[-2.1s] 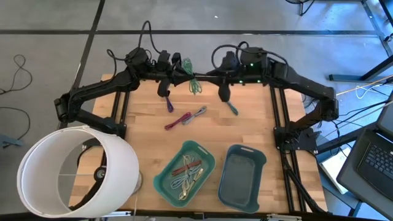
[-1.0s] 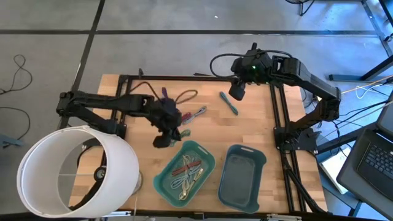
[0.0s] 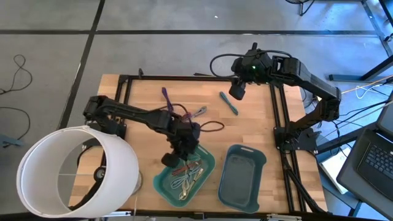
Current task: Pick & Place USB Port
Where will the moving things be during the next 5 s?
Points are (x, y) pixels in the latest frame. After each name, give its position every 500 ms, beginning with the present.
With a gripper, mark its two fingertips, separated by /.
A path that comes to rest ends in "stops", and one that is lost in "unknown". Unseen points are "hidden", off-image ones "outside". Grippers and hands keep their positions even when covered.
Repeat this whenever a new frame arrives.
green coiled cable: (188, 157) (190, 161) (191, 165) (193, 167) stops
purple coiled cable: (168, 100) (168, 100) (168, 100) (168, 100) (168, 100) (168, 100) (168, 100) (168, 100) (169, 99) (183, 85) (197, 74)
robot's left gripper: (186, 159)/(186, 160) (189, 162)/(189, 163) (191, 163)/(191, 164) (192, 159)/(192, 165) (191, 123)/(193, 130) (167, 92)/(172, 97) (162, 92)/(170, 94) (164, 97)/(172, 97) (165, 100)/(169, 101) (184, 87)/(184, 87) (201, 79)/(201, 80)
robot's right gripper: (228, 79)/(232, 70) (228, 79)/(232, 70) (232, 81)/(236, 71) (236, 79)/(240, 69) (236, 79)/(240, 69) (236, 78)/(241, 69) (232, 79)/(237, 71) (231, 77)/(236, 69) (232, 78)/(237, 69) (232, 78)/(237, 69) (224, 73)/(229, 64)

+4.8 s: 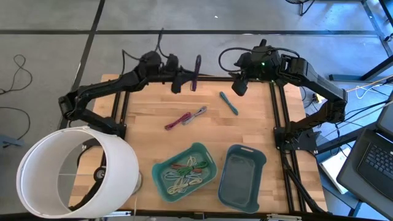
purple coiled cable: (196, 73) (199, 76) (198, 76) (201, 79) (218, 91) (232, 110) (240, 137) (243, 155) (246, 172) (237, 175) (236, 174)
robot's left gripper: (197, 76)/(197, 76) (201, 78)/(200, 79) (200, 77)/(200, 78) (200, 80)/(200, 80) (201, 77)/(201, 83) (191, 66)/(194, 73) (190, 65)/(193, 72) (188, 63)/(192, 70) stops
robot's right gripper: (229, 74)/(234, 65) (216, 73)/(219, 63) (200, 79)/(201, 69) (194, 77)/(194, 75) (206, 77)/(207, 76) (232, 108)/(232, 108) (236, 139)/(236, 139) (239, 161)/(240, 161) (241, 170)/(242, 170) (238, 172)/(245, 171) (230, 129)/(237, 126)

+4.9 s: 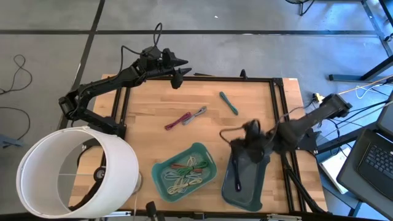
teal coiled cable: (229, 103) (229, 103) (229, 103) (230, 102) (231, 101) (231, 101) (231, 101) (231, 101) (231, 101) (231, 101) (237, 99)
robot's left gripper: (188, 63)/(191, 69) (190, 67)/(192, 73) (192, 71)/(194, 77) (192, 72)/(195, 77) (193, 73)/(195, 79) (193, 73)/(195, 79) (194, 74)/(196, 80) (194, 74)/(196, 80) (194, 75)/(196, 81) (195, 78)/(197, 84) (195, 79)/(197, 85)
robot's right gripper: (229, 143)/(236, 141) (235, 104)/(240, 99) (230, 106)/(234, 102) (226, 109)/(230, 106) (225, 106)/(229, 102) (228, 101)/(233, 95) (232, 105)/(238, 99) (229, 103)/(234, 98) (233, 109)/(238, 103) (233, 108)/(236, 104) (240, 103)/(240, 103)

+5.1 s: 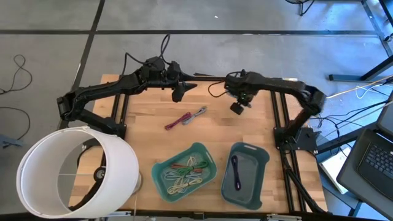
teal coiled cable: (239, 99) (252, 121) (245, 163) (244, 174) stops
magenta coiled cable: (178, 121) (178, 121) (178, 121) (178, 121) (178, 121) (178, 121) (178, 121) (178, 121) (178, 121) (178, 114) (187, 100)
robot's left gripper: (195, 79)/(197, 86) (193, 74)/(195, 81) (188, 64)/(190, 71) (186, 63)/(189, 69) (186, 63)/(189, 69) (186, 64)/(189, 71) (172, 96)/(174, 101) (170, 116)/(172, 121) (176, 122)/(177, 127) (173, 122)/(173, 122) (188, 102)/(188, 102)
robot's right gripper: (244, 102)/(244, 102) (255, 129)/(255, 129) (248, 171)/(248, 171) (251, 183)/(251, 183) (246, 181)/(248, 181) (235, 170)/(245, 170) (237, 118)/(246, 114) (237, 106)/(246, 101) (238, 106)/(246, 101) (238, 106)/(246, 100) (237, 103)/(246, 97)

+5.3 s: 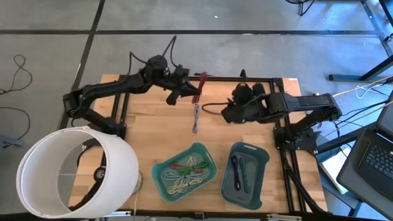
magenta coiled cable: (200, 88) (201, 87) (201, 86) (203, 86) (232, 90) (242, 132) (244, 163) (244, 171) stops
robot's left gripper: (200, 93)/(199, 94) (202, 94)/(202, 94) (203, 91)/(202, 92) (203, 91)/(202, 92) (205, 86)/(202, 92) (196, 75)/(197, 80) (193, 69)/(194, 74) (193, 69)/(194, 75) (193, 69)/(194, 74) (188, 81)/(189, 85) (183, 112)/(186, 116)
robot's right gripper: (228, 98)/(237, 92) (210, 88)/(214, 79) (201, 88)/(205, 79) (199, 80)/(199, 78) (229, 83)/(230, 82) (243, 128)/(244, 127) (238, 159)/(239, 159) (246, 169)/(247, 169) (245, 168)/(250, 168) (234, 143)/(240, 142) (241, 91)/(249, 87)

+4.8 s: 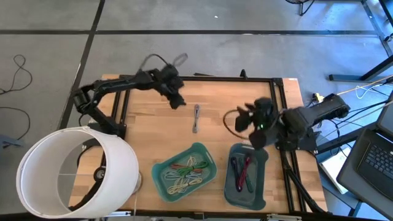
grey coiled cable: (196, 118) (196, 118) (196, 118) (197, 119) (201, 112) (206, 94) (210, 80) (210, 80) (209, 82) (219, 83) (232, 83)
robot's left gripper: (184, 100)/(186, 104) (190, 120)/(194, 123) (193, 115)/(198, 118) (195, 119)/(200, 121) (202, 116)/(202, 116) (209, 88)/(209, 88) (210, 82)/(210, 82) (209, 82)/(209, 82) (208, 83)/(208, 83) (210, 84)/(208, 87) (212, 86)/(209, 94)
robot's right gripper: (238, 108)/(245, 105) (245, 79)/(253, 74) (245, 80)/(253, 74) (244, 80)/(252, 74) (244, 80)/(252, 74) (243, 80)/(251, 74) (219, 85)/(222, 75) (213, 80)/(216, 71) (204, 81)/(205, 74) (205, 79)/(206, 78) (224, 81)/(224, 80)

